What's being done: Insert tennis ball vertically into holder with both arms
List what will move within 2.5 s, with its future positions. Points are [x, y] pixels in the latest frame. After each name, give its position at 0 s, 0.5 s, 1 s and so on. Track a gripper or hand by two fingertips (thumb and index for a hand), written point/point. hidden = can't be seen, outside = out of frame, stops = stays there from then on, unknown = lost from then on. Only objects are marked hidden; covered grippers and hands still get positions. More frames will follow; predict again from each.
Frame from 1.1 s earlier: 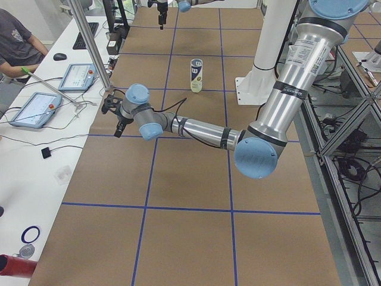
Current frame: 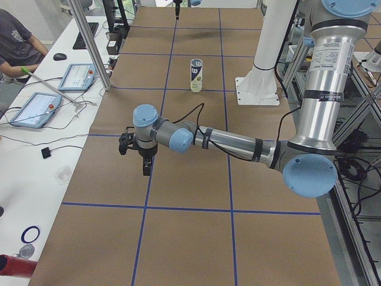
human hand: [36, 66]/[39, 67] [31, 61]/[34, 62] [27, 55]/[29, 57] [26, 55]/[28, 58] [28, 60]/[30, 65] [30, 64]/[32, 70]
robot's left gripper: [147, 174]/[150, 157] [163, 176]/[163, 158] stops

